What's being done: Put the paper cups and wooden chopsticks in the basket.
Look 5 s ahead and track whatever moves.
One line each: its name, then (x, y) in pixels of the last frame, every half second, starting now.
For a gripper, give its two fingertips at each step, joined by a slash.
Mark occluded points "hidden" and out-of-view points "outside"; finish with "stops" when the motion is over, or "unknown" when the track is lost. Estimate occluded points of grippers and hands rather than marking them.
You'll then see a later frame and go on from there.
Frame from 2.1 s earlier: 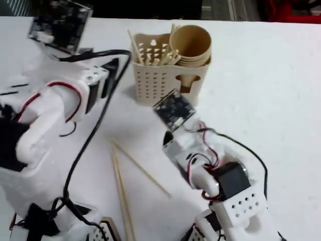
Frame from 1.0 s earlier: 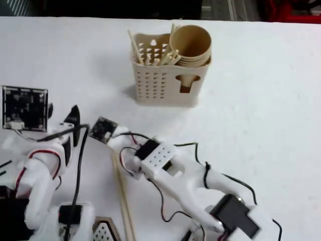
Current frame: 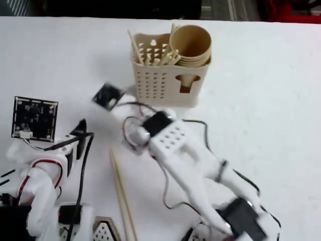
wooden chopstick: hidden (144, 56) (150, 31) (154, 29) (154, 37) (154, 59) (154, 68) (154, 68) (154, 68) (154, 68) (154, 65)
wooden chopstick: (120, 197) (120, 197) (120, 197) (120, 197) (120, 197) (120, 197) (120, 197) (120, 197) (120, 197) (120, 195) (112, 181)
wooden chopstick: (124, 197) (124, 197) (124, 197) (124, 197) (124, 197) (124, 197) (124, 197) (124, 197) (124, 197) (125, 195) (116, 182)
left gripper: (84, 119)/(55, 116) (92, 129)/(64, 126) (96, 139)/(69, 134) (98, 149)/(72, 142) (99, 153)/(73, 146) (100, 153)/(73, 146) (107, 156)/(81, 149) (118, 162)/(95, 155) (128, 169)/(106, 161) (129, 169)/(115, 162) (123, 152)/(118, 150)
right gripper: (132, 139)/(135, 136) (144, 62)/(148, 60) (133, 0)/(138, 0) (141, 0)/(146, 0) (146, 1)/(159, 0) (163, 5)/(178, 2) (180, 38)/(196, 35) (198, 72)/(214, 69) (209, 82)/(225, 80) (212, 84)/(228, 83) (211, 85)/(227, 83)

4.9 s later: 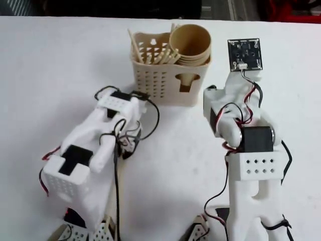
wooden chopstick: (154, 67) (153, 59) stops
wooden chopstick: (113, 188) (106, 156) (103, 152) (98, 146) (93, 140) (100, 76) (123, 39) (138, 44) (149, 56) (149, 64) (149, 64)
wooden chopstick: (118, 188) (108, 157) (105, 152) (100, 147) (95, 141) (102, 76) (125, 39) (140, 44) (151, 56) (153, 65) (153, 65)
beige plastic basket: (170, 69) (169, 62) stops
left gripper: (124, 159)/(119, 157) (121, 126)/(117, 124) (116, 124)/(111, 123) (109, 116)/(105, 115) (103, 104)/(98, 103) (101, 42)/(97, 41) (126, 6)/(122, 6) (142, 0)/(135, 0) (152, 0)/(140, 0) (142, 8)/(123, 8) (90, 52)/(86, 52)
right gripper: (212, 85)/(228, 83) (211, 85)/(226, 83) (211, 85)/(226, 83) (211, 85)/(226, 83) (211, 85)/(226, 83) (210, 89)/(226, 87) (217, 88)/(231, 87) (218, 88)/(233, 86) (219, 87)/(233, 86) (221, 88)/(236, 87) (231, 97)/(243, 98)

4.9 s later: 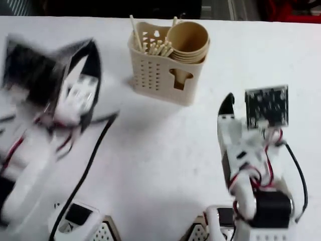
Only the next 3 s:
left gripper: (94, 39)/(90, 39) (72, 103)/(69, 103) (89, 115)/(87, 115) (102, 123)/(99, 123) (103, 136)/(100, 135) (98, 150)/(95, 149) (97, 154)/(94, 153)
right gripper: (231, 92)/(245, 93) (231, 116)/(235, 116) (222, 129)/(225, 129) (213, 135)/(217, 135) (210, 148)/(213, 147) (208, 162)/(212, 161) (208, 165)/(212, 164)

